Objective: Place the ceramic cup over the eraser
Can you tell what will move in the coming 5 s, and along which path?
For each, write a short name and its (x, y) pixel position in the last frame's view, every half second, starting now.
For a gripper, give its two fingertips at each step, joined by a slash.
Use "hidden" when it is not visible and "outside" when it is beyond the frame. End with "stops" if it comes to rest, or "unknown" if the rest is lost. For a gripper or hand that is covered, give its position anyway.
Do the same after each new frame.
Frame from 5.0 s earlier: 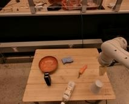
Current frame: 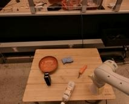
white ceramic cup: (95, 87) (95, 87) (95, 87) (95, 87) (95, 87) (97, 87) (98, 87) stops
robot's right gripper: (99, 93)/(89, 78) (99, 94)/(88, 80) (98, 95)/(88, 81) (97, 95)/(87, 81) (98, 95)/(87, 81) (110, 96)/(99, 81) (118, 96)/(105, 81) (115, 95)/(102, 80) (112, 95)/(100, 80) (109, 95)/(97, 80) (107, 95)/(95, 81)

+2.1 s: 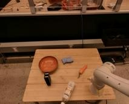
white ceramic cup: (95, 87) (98, 87) (98, 87) (98, 87) (98, 87) (98, 87) (98, 87) (98, 87) (98, 88) stops
robot's right gripper: (100, 96)/(89, 81) (113, 96)/(101, 81) (118, 96)/(105, 81) (115, 95)/(102, 80) (111, 95)/(99, 80) (109, 95)/(97, 80) (107, 95)/(95, 81) (102, 92)/(94, 83) (99, 88)/(98, 87) (101, 91)/(96, 86) (103, 94)/(93, 83)

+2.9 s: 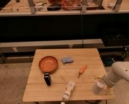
white ceramic cup: (98, 87) (98, 87) (98, 88) (97, 88) (97, 88) (97, 89) (97, 89) (96, 89) (96, 89) stops
robot's right gripper: (107, 95)/(95, 81) (103, 94)/(94, 83) (99, 89)/(97, 86) (100, 90)/(97, 86) (103, 94)/(93, 83) (100, 92)/(95, 86) (100, 93)/(95, 87) (98, 91)/(96, 89) (102, 96)/(92, 85) (102, 96)/(92, 85) (101, 97)/(91, 85)

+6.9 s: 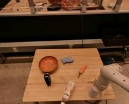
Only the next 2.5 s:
robot's right gripper: (100, 99)/(88, 85) (99, 99)/(88, 86) (95, 95)/(91, 90) (97, 93)/(96, 92) (96, 91)/(95, 90) (92, 84)/(91, 83)

